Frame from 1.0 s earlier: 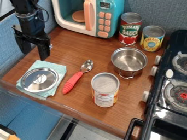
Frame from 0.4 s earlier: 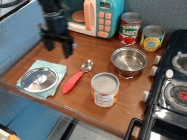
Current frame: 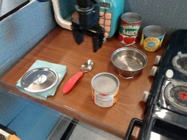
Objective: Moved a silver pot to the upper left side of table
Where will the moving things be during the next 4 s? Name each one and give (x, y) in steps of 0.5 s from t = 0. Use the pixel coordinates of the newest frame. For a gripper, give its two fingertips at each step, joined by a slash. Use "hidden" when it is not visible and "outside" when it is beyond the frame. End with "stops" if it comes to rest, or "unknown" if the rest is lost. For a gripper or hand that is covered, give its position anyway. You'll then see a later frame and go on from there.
silver pot: (129, 63) (129, 63) (129, 63) (129, 63) (127, 62) (99, 48) (80, 40) (73, 44) (67, 48)
black robot gripper: (79, 44)/(95, 52) (93, 49)/(109, 55) (106, 56)/(123, 61) (109, 63)/(116, 65) (108, 60)/(112, 61) (82, 47)/(86, 49) (63, 40)/(68, 42) (56, 42)/(64, 45) (49, 44)/(60, 47)

